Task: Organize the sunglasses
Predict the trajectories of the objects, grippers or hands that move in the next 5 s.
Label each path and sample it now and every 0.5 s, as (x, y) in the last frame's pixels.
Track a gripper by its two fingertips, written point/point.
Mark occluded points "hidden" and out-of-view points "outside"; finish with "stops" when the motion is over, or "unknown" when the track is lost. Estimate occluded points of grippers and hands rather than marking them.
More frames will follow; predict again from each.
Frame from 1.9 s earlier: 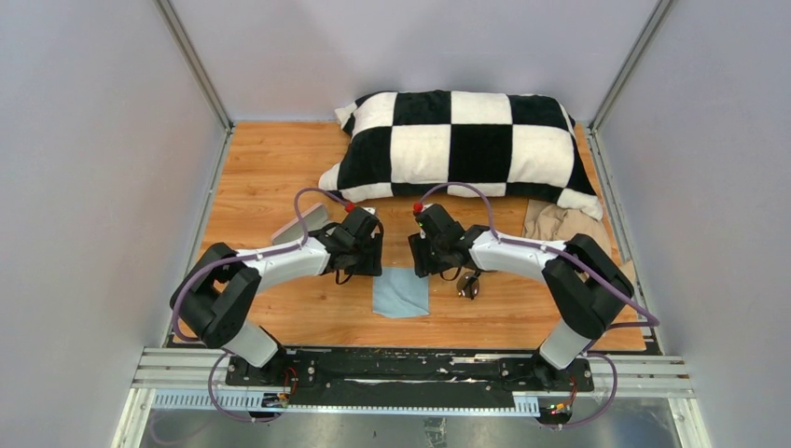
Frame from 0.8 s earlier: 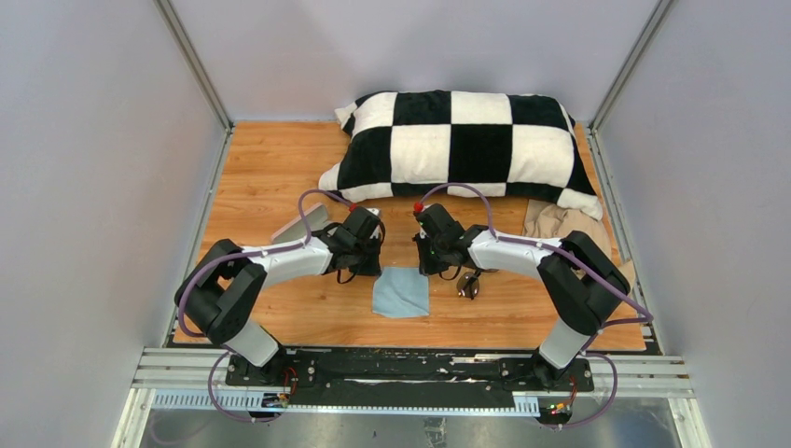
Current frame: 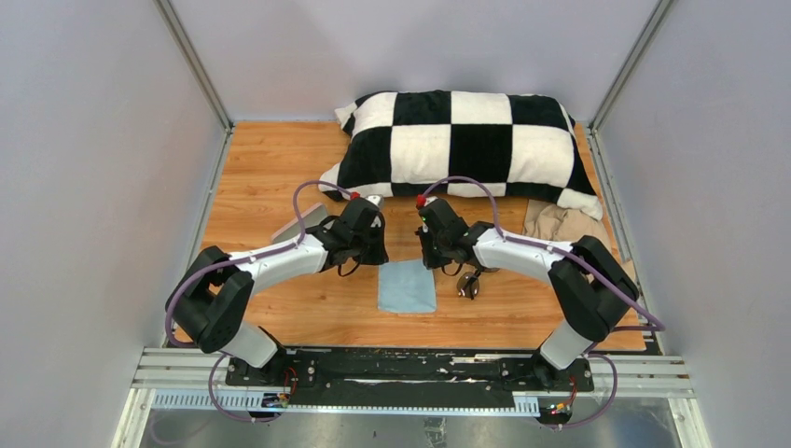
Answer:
robot's left gripper: (387, 258)/(387, 258) (383, 259)/(387, 259) (379, 259)/(394, 259) (384, 257)/(393, 257) (392, 253)/(394, 253) (393, 254)/(393, 254) (389, 258)/(389, 258) (391, 253)/(391, 253) (394, 251)/(394, 251) (393, 261)/(393, 261) (394, 275)/(394, 275)
robot's right gripper: (426, 261)/(426, 261) (431, 256)/(434, 255) (436, 247)/(445, 244) (442, 251)/(453, 249) (433, 259)/(444, 257) (432, 256)/(433, 256) (433, 256)/(433, 256) (433, 253)/(433, 253) (435, 255)/(435, 255) (441, 264)/(441, 264) (440, 274)/(440, 274)

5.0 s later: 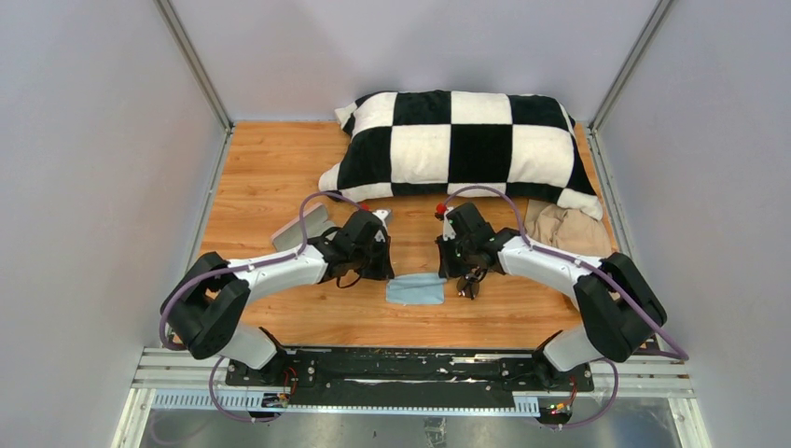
robot's left gripper: (393, 275)/(393, 275) (397, 259)/(397, 259) (393, 252)/(393, 252) (393, 254)/(393, 254) (395, 258)/(395, 258) (393, 269)/(393, 269) (391, 276)/(391, 276) (392, 279)/(392, 279) (394, 280)/(394, 280) (393, 279)/(393, 279) (387, 283)/(394, 284)
robot's right gripper: (440, 275)/(440, 275) (437, 268)/(437, 268) (433, 258)/(433, 258) (433, 254)/(433, 254) (435, 260)/(435, 260) (438, 269)/(438, 269) (439, 280)/(439, 280) (440, 284)/(440, 284) (441, 287)/(441, 287) stops

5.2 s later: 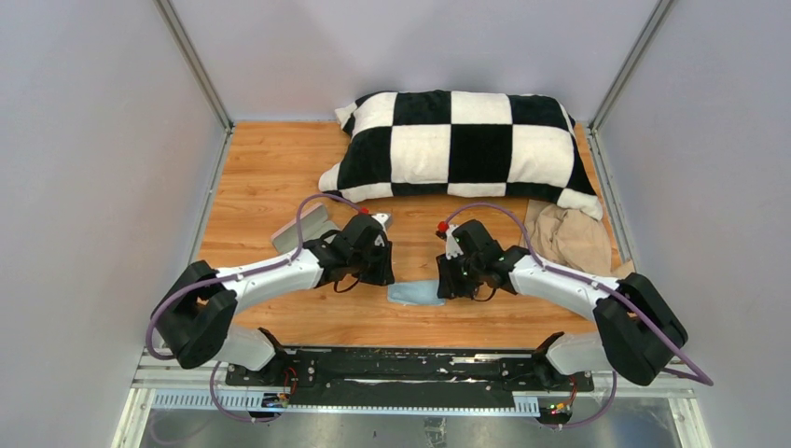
robot's left gripper: (387, 279)/(394, 280) (387, 279)/(396, 281) (379, 298)/(390, 296) (382, 301)/(393, 298) (384, 303)/(393, 300) (388, 303)/(394, 301) (393, 302)/(393, 302) (391, 301)/(391, 301) (389, 298)/(390, 298) (385, 304)/(399, 301) (395, 302)/(399, 301)
robot's right gripper: (438, 295)/(443, 293) (441, 294)/(448, 292) (448, 304)/(457, 303) (446, 300)/(454, 301) stops

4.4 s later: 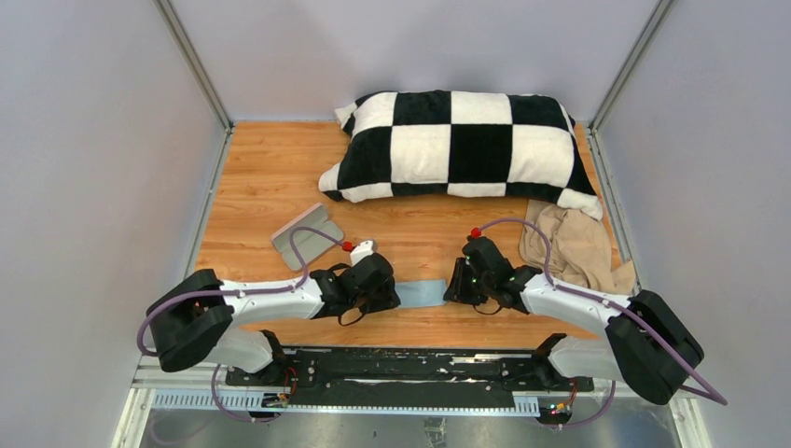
robot's left gripper: (385, 303)/(399, 300) (393, 302)/(400, 300) (397, 301)/(397, 301) (398, 299)/(398, 299) (397, 297)/(397, 297) (397, 292)/(397, 292) (393, 291)/(393, 291) (386, 292)/(394, 292) (396, 283)/(403, 282) (390, 286)/(396, 286) (388, 288)/(395, 289)
robot's right gripper: (445, 296)/(451, 298) (445, 296)/(450, 297) (446, 297)/(446, 297) (444, 298)/(450, 299) (445, 299)/(445, 299) (445, 298)/(445, 298) (444, 295)/(444, 295) stops

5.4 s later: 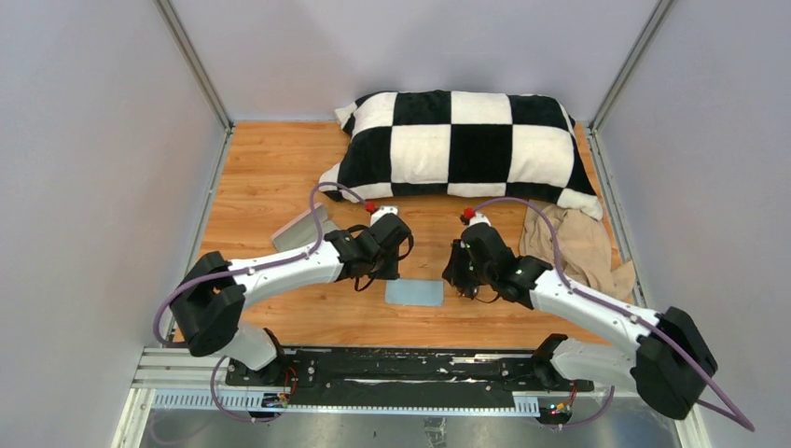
open grey glasses case: (307, 236) (307, 236) (307, 237) (316, 241) (334, 245) (341, 246) stops
robot's left gripper: (388, 271)/(395, 271) (345, 241)/(357, 239) (322, 235)/(336, 232) (334, 238)/(347, 235) (364, 249)/(377, 249) (366, 245)/(385, 245) (373, 290)/(391, 289) (380, 290)/(395, 289) (391, 291)/(400, 290) (394, 292)/(394, 292) (388, 291)/(388, 291)
robot's right gripper: (444, 274)/(445, 274) (455, 273)/(460, 272) (452, 275)/(457, 274) (453, 274)/(459, 274) (453, 276)/(459, 275) (440, 287)/(452, 286) (433, 290)/(444, 290) (434, 291)/(445, 292) (434, 292)/(445, 292) (434, 291)/(439, 292) (436, 292)/(436, 292)

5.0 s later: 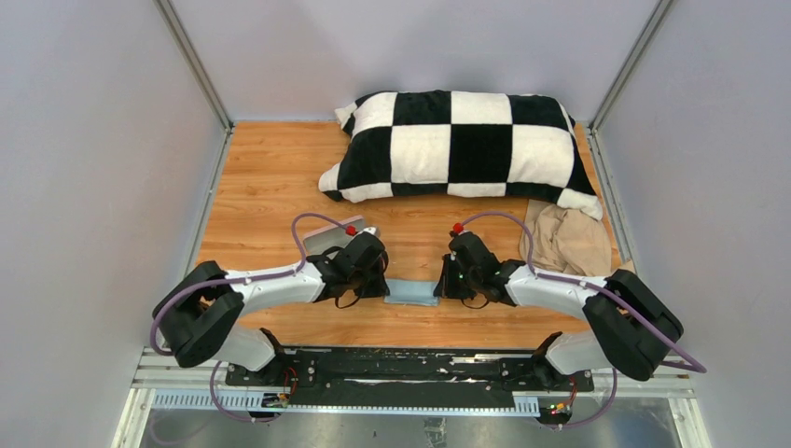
light blue cleaning cloth: (412, 292) (394, 281) (363, 260) (349, 256) stops
robot's left gripper: (388, 291)/(388, 291) (375, 281)/(375, 281) (345, 262)/(345, 262) (328, 261)/(328, 261) (328, 262)/(328, 262) (324, 263)/(324, 263) (324, 263)/(324, 263) (319, 265)/(328, 263) (312, 252)/(325, 248) (339, 267)/(353, 265) (351, 269)/(366, 268)
robot's right gripper: (436, 292)/(436, 292) (413, 274)/(413, 274) (380, 250)/(380, 250) (367, 247)/(367, 247) (364, 246)/(364, 246) (365, 247)/(365, 247) (367, 249)/(367, 249) (366, 250)/(367, 249) (360, 237)/(371, 234) (473, 253)/(493, 259) (469, 265)/(490, 277)

